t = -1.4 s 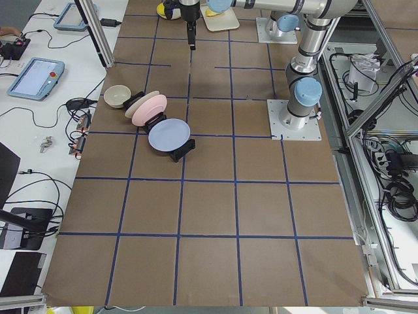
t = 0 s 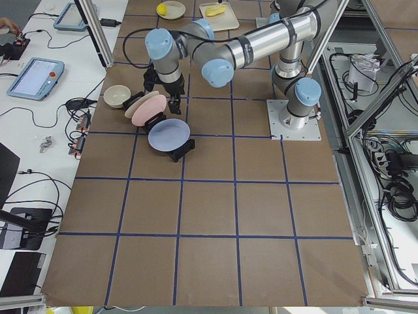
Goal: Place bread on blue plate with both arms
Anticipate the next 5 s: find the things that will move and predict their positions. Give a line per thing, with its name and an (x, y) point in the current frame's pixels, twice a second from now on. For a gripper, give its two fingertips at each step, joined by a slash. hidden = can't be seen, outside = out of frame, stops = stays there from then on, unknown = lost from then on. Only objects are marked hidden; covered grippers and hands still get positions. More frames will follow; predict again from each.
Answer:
blue plate: (169, 135) (169, 135) (169, 135) (169, 135) (169, 134) (171, 127) (180, 111) (188, 96) (194, 82) (192, 73) (189, 64)
left gripper: (175, 114)/(176, 111) (164, 146)/(167, 142) (160, 158)/(163, 154) (159, 159)/(162, 153) (158, 158)/(161, 153) (160, 150)/(162, 148) (168, 132)/(170, 130) (176, 114)/(178, 112) (182, 98)/(183, 96) (182, 85)/(183, 83) (182, 73)/(182, 71)
right gripper: (220, 3)/(219, 1) (220, 7)/(218, 4) (219, 9)/(217, 6) (218, 12)/(216, 8) (217, 13)/(215, 9) (217, 12)/(216, 9) outside outside outside outside outside

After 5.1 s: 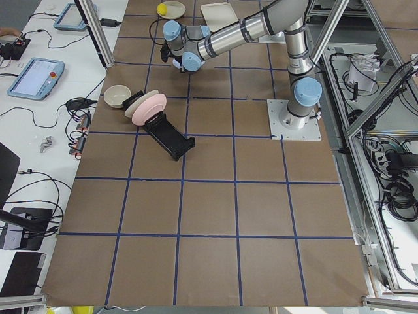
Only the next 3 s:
yellow bread: hidden hidden (195, 46) (193, 50) (189, 57) (187, 60) (187, 60)
left gripper: (182, 70)/(182, 68) (184, 71)/(185, 68) (187, 72)/(187, 68) (191, 68)/(191, 65) (195, 61)/(195, 58) (197, 58)/(197, 54) (197, 57)/(197, 54)
right gripper: outside outside (194, 48)/(194, 44) (192, 52)/(192, 48) (188, 60)/(188, 55) (188, 55)/(188, 50) (190, 47)/(190, 43)

